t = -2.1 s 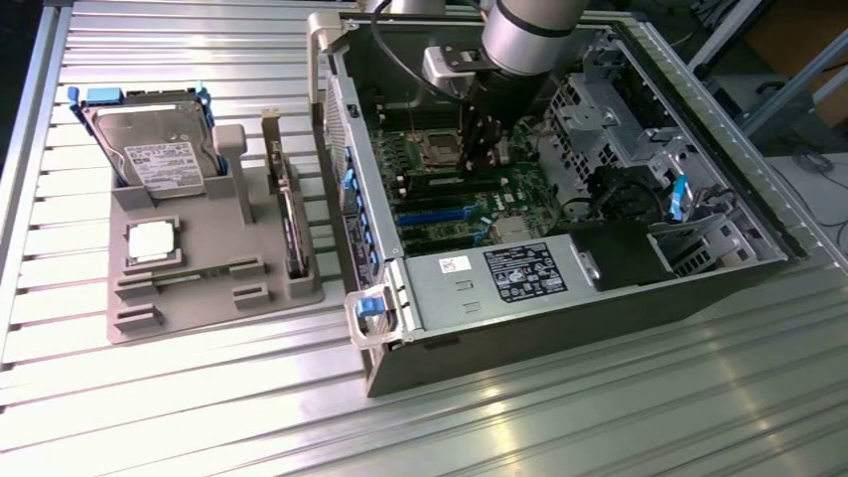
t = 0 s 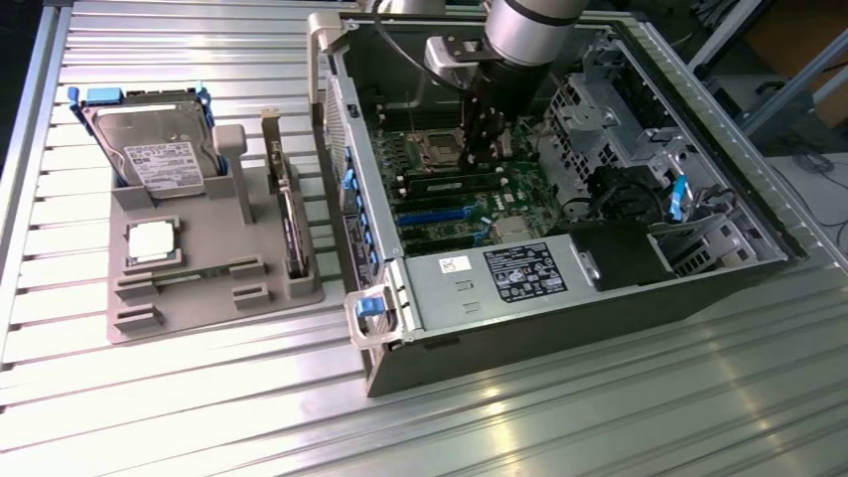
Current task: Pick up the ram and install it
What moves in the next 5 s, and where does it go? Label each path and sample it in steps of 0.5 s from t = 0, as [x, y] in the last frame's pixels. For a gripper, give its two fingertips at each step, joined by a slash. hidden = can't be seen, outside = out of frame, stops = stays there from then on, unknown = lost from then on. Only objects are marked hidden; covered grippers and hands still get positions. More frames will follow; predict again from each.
gripper: [460, 250]/[460, 250] [479, 251]/[479, 251] [515, 251]/[515, 251] [537, 245]/[537, 245] [548, 223]/[548, 223] [548, 220]/[548, 220] [530, 224]/[530, 224] [513, 234]/[513, 234] [508, 244]/[508, 244] [504, 255]/[504, 255] [502, 261]/[502, 261]

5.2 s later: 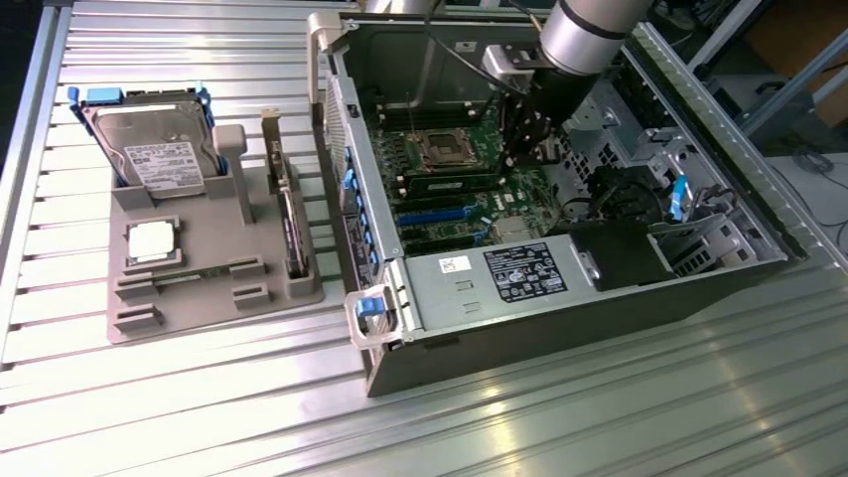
gripper: [503, 260]/[503, 260] [491, 253]/[491, 253] [459, 252]/[459, 252] [432, 252]/[432, 252] [412, 256]/[412, 256] [411, 260]/[411, 260] [411, 263]/[411, 263] [425, 252]/[425, 252] [449, 253]/[449, 253] [485, 253]/[485, 253] [512, 254]/[512, 254]

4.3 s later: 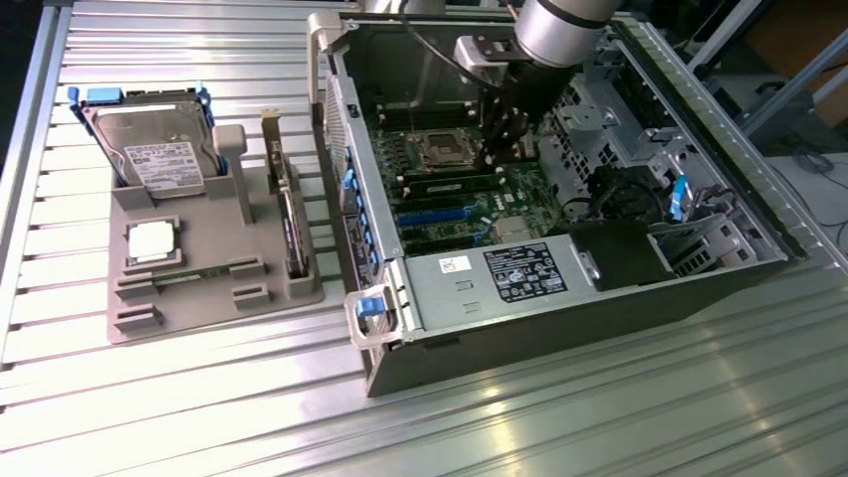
gripper: [467, 253]/[467, 253] [501, 253]/[501, 254] [528, 254]/[528, 254] [542, 238]/[542, 239] [546, 229]/[546, 229] stops

